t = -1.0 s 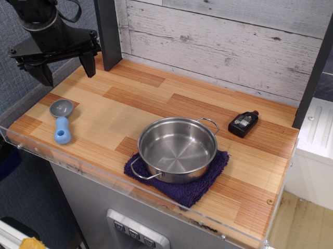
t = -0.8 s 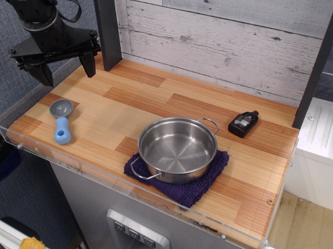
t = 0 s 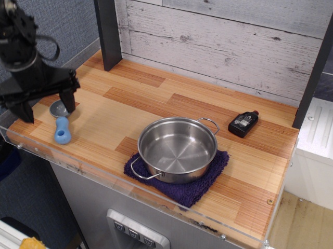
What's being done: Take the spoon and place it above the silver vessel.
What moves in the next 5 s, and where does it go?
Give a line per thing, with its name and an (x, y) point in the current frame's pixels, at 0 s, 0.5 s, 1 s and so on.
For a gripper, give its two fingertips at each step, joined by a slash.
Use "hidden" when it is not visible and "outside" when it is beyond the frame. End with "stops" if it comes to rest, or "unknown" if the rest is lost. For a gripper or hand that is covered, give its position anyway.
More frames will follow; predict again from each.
blue-handled gray spoon: (62, 121) (62, 121) (62, 121) (61, 117) (53, 96) (68, 59) (93, 47) (131, 55) (181, 73) (200, 98) (203, 102)
black robot gripper: (31, 122)/(71, 112) (33, 135)/(71, 125) (42, 143)/(77, 134) (52, 133)/(73, 129) (43, 113)/(65, 110) (58, 78)/(75, 80) (83, 59)/(93, 65) (120, 65)/(127, 72) (170, 79)/(172, 87) (187, 101)/(189, 108) (193, 104)/(193, 112)

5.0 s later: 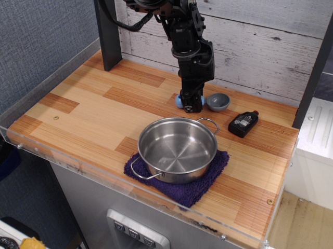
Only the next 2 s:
black robot gripper: (193, 104)/(193, 112) (194, 93)/(195, 116) (196, 74)/(199, 93) (191, 38)/(194, 55) (189, 29)/(192, 46)

